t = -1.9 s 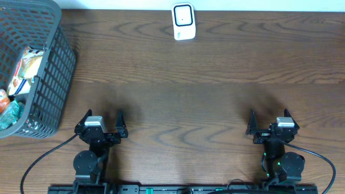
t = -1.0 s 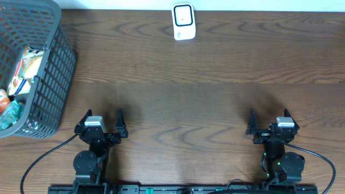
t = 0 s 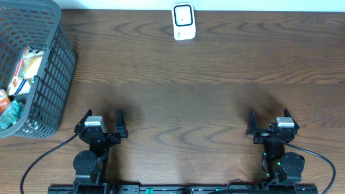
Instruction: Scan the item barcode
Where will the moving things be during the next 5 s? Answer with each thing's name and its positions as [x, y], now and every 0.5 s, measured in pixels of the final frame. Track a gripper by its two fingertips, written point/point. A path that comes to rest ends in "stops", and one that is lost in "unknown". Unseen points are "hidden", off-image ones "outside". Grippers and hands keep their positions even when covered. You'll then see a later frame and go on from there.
robot's left gripper: [92, 110]/[120, 110] [92, 110]/[120, 110] [96, 110]/[122, 110] [109, 110]/[129, 110] [99, 100]/[121, 111] [94, 96]/[118, 108] [85, 78]/[114, 80] [83, 67]/[118, 68] [37, 32]/[78, 24] outside outside

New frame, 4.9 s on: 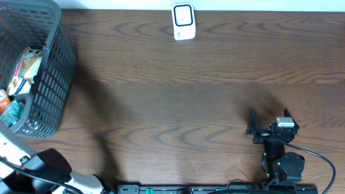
yellow and white snack bag: [27, 72] [27, 72] [27, 72] [27, 72] [27, 72] [20, 60] [12, 52] [19, 39] [64, 24] [128, 31] [151, 47]
robot's left gripper: outside outside outside/[23, 64] [6, 64]/[35, 63] [20, 74]/[41, 73] [28, 71]/[31, 71] outside [18, 24]/[20, 22] [70, 19]/[72, 18] [134, 33]/[136, 32] [153, 52]/[155, 52]

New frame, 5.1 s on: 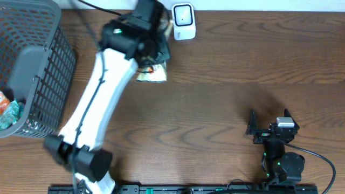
yellow and white snack bag: [155, 50] [179, 70] [191, 82] [191, 82] [191, 82] [191, 82] [192, 83] [194, 84] [197, 88] [198, 88] [200, 90]
robot's left gripper: [157, 57]/[160, 56] [176, 75]/[181, 74] [181, 77]/[193, 76] [175, 70]/[189, 71] [172, 70]/[192, 72] [173, 67]/[193, 70] [185, 66]/[192, 66] [194, 87]/[200, 88] [188, 81]/[203, 84] [194, 70]/[198, 71] [196, 90]/[198, 91]

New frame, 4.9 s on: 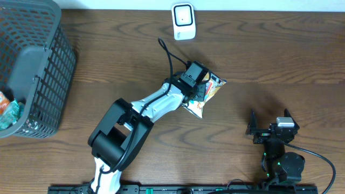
robot's left gripper: [196, 90]/[198, 91] [185, 77]/[188, 77] [153, 49]/[170, 50] [18, 38]/[51, 19] [2, 45]/[24, 23] outside/[8, 63] [3, 110]/[19, 89] [6, 121]/[19, 99] [12, 121]/[22, 102] [13, 114]/[14, 113] outside

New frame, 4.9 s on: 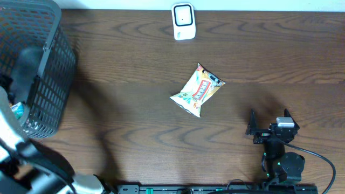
teal wipes packet: hidden hidden [75, 22] [139, 50] [173, 74] [174, 89] stops
robot's left gripper: outside [16, 29]/[17, 28] [101, 29]/[103, 29] [165, 58]/[166, 58] [170, 75]/[182, 79] [166, 84]/[182, 88] [164, 88]/[180, 89] [129, 41]/[151, 44] [6, 36]/[30, 21] outside/[2, 67] [18, 110]/[28, 90]

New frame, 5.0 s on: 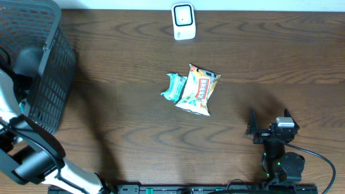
small teal tissue pack: [17, 112] hidden hidden hidden hidden hidden [21, 101] hidden hidden hidden [20, 99]
dark packet with white label: hidden hidden hidden hidden hidden [38, 106] [38, 106] [38, 106] hidden hidden [11, 55]
robot's left gripper: [16, 109]/[27, 90] [23, 119]/[31, 100] [21, 120]/[29, 100] [31, 126]/[37, 113] [34, 115]/[36, 108] [22, 89]/[25, 82] [18, 95]/[25, 71] [38, 114]/[46, 92] [39, 114]/[44, 101] [38, 106]/[40, 100] [6, 56]/[6, 50]

